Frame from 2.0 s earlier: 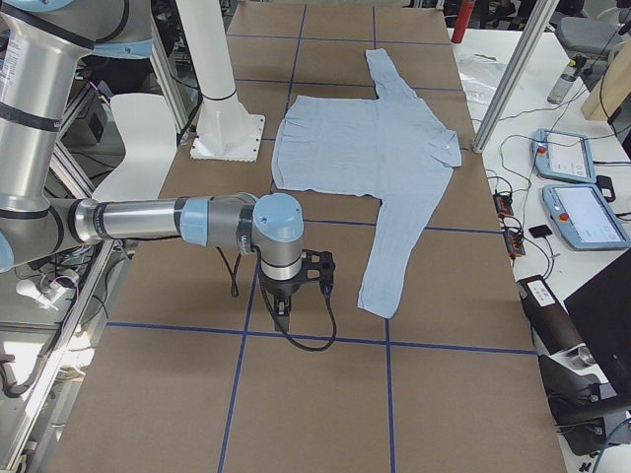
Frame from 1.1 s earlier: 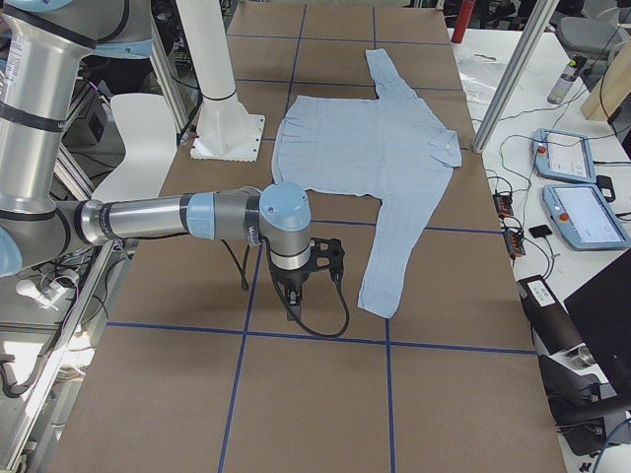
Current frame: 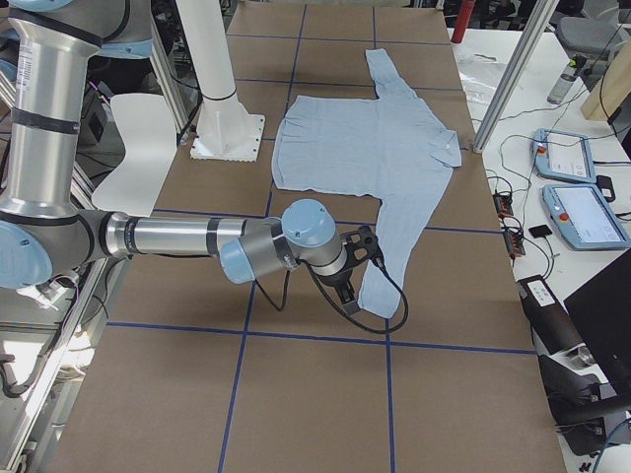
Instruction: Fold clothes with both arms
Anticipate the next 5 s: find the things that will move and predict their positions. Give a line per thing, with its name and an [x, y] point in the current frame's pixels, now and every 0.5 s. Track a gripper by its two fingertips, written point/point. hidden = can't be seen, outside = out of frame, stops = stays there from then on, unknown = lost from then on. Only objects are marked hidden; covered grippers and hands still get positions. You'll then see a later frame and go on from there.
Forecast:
light blue long-sleeved shirt: [373, 166] [373, 166] [373, 166] [373, 166] [373, 166] [372, 164] [372, 162] [372, 159] [370, 155] [368, 149] [367, 145]
robot's right gripper: [341, 273]/[354, 306] [363, 274]/[376, 304] [382, 282]/[397, 309] [381, 293]/[395, 318] [381, 304]/[392, 323] [385, 308]/[392, 320] [390, 303]/[390, 303] [402, 240]/[402, 241] [405, 166]/[405, 166] [397, 115]/[397, 115] [395, 98]/[395, 98]

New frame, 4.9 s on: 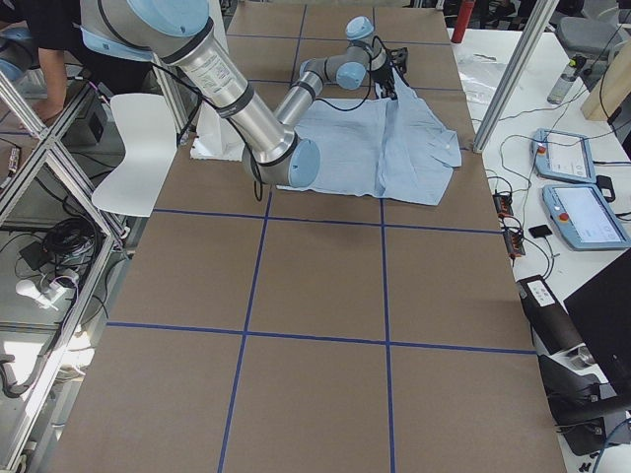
robot's left gripper: outside outside outside outside outside/[357, 4] [370, 16]/[365, 23] [372, 31]/[369, 37] [370, 45]/[370, 49] [370, 52]/[369, 56] stops
robot's right gripper: [395, 100]/[395, 100] [397, 97]/[397, 97] [401, 86]/[399, 98] [406, 88]/[403, 105] [409, 124]/[413, 144] [396, 179]/[405, 204] [382, 217]/[392, 246] [380, 220]/[390, 249] stops

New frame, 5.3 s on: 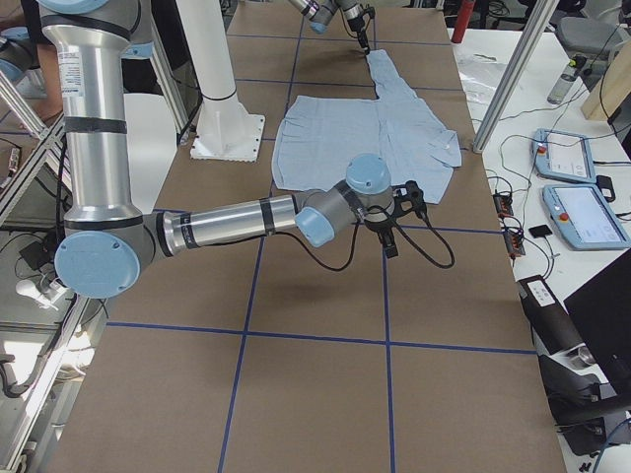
robot's left gripper: [369, 53]/[368, 56] [369, 54]/[369, 54] [377, 49]/[377, 49] [397, 56]/[397, 56] [402, 83]/[402, 83] [397, 115]/[397, 115] [383, 145]/[383, 145] [376, 146]/[375, 152] [371, 125]/[368, 135] [354, 92]/[347, 101] [336, 73]/[331, 80]
robot's right gripper: [380, 223]/[390, 252] [380, 223]/[390, 252] [380, 222]/[390, 251] [381, 222]/[391, 251] [381, 222]/[391, 251] [381, 222]/[391, 251] [381, 222]/[391, 251] [382, 218]/[390, 247] [376, 193]/[381, 221] [342, 168]/[341, 193] [309, 167]/[305, 188]

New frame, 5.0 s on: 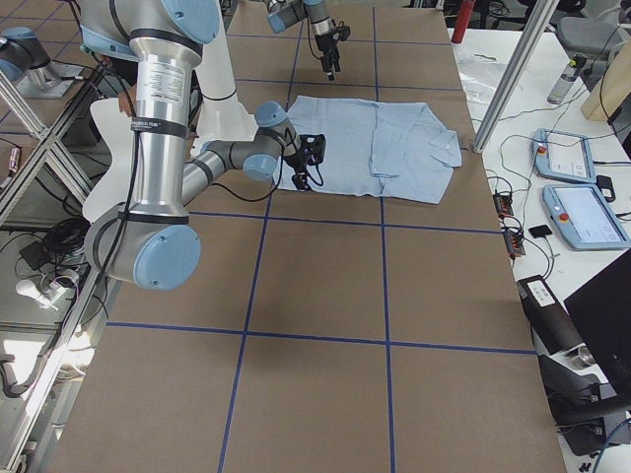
robot's left gripper: [335, 72]/[329, 80] [316, 83]/[314, 91] [308, 93]/[306, 98] [302, 96]/[301, 100] [300, 98]/[298, 101] [298, 100]/[298, 101] [299, 101]/[299, 101] [302, 100]/[302, 100] stops
robot's right gripper: [307, 167]/[303, 188] [299, 167]/[295, 188] [299, 167]/[295, 188] [299, 168]/[295, 188] [298, 168]/[294, 189] [297, 168]/[293, 189] [295, 168]/[290, 189] [291, 176]/[286, 190] [286, 180]/[282, 191] [282, 182]/[279, 190] [282, 185]/[280, 190]

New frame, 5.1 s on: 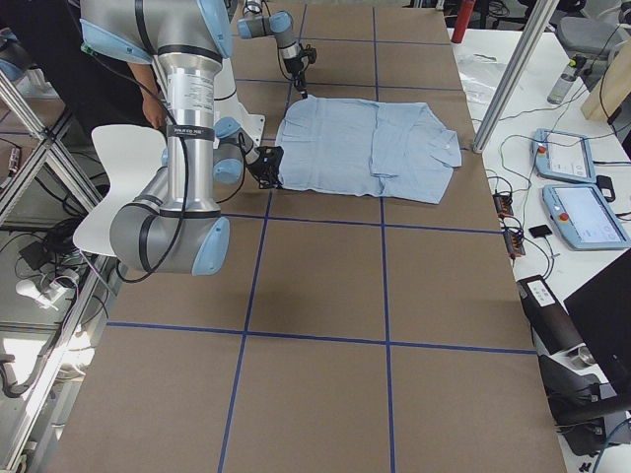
light blue long-sleeved shirt: [365, 149] [351, 143] [337, 138] [324, 133] [333, 137] [344, 142] [351, 145] stops
robot's left gripper: [306, 99]/[306, 99] [306, 98]/[306, 98] [290, 70]/[290, 70] [271, 42]/[271, 42] [311, 61]/[311, 61] [357, 70]/[357, 70] [378, 81]/[378, 81] [386, 93]/[386, 93] [385, 95]/[385, 96] [372, 84]/[370, 92] [341, 92]/[337, 100]
robot's right gripper: [282, 185]/[280, 190] [283, 186]/[283, 186] [267, 156]/[267, 156] [244, 126]/[244, 126] [283, 124]/[283, 124] [329, 126]/[329, 126] [358, 148]/[358, 148] [370, 172]/[370, 172] [373, 175]/[373, 176] [372, 162]/[369, 176] [371, 154]/[368, 173]

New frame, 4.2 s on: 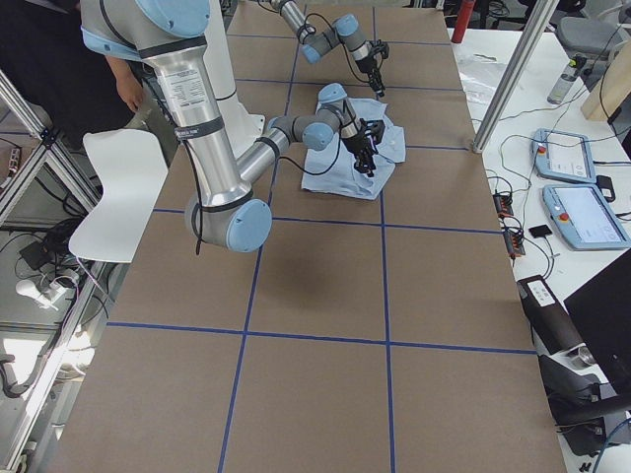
light blue long-sleeved shirt: [351, 148] [351, 148] [351, 148] [351, 148] [350, 146] [349, 144] [349, 140] [360, 125] [377, 123] [388, 122] [388, 122]
robot's left gripper: [384, 93]/[383, 97] [359, 83]/[354, 92] [335, 95]/[332, 103] [331, 94]/[329, 103] [326, 98]/[323, 106] [323, 103]/[322, 104] [331, 91]/[331, 91] [377, 80]/[377, 80] [423, 87]/[423, 88] [427, 85]/[426, 90] [418, 75]/[415, 86]
robot's right gripper: [374, 171]/[372, 177] [372, 157]/[368, 175] [371, 154]/[368, 172] [371, 153]/[367, 172] [371, 154]/[367, 172] [371, 155]/[367, 173] [370, 154]/[367, 173] [369, 151]/[365, 170] [367, 147]/[363, 165] [365, 139]/[361, 157] [379, 130]/[372, 147]

